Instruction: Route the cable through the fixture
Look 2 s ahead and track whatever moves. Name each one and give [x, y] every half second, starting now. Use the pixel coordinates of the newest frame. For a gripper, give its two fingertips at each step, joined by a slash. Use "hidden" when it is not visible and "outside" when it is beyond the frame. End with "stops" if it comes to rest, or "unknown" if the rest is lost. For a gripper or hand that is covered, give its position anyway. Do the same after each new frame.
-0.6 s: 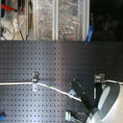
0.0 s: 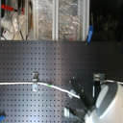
white cable with green mark: [62, 90] [61, 84] [61, 82] [59, 78] [58, 75]
robot's right gripper: [85, 69]/[86, 68] [76, 63]/[77, 62] [76, 59]/[77, 58] [71, 53]/[72, 52] [69, 51]/[70, 50]

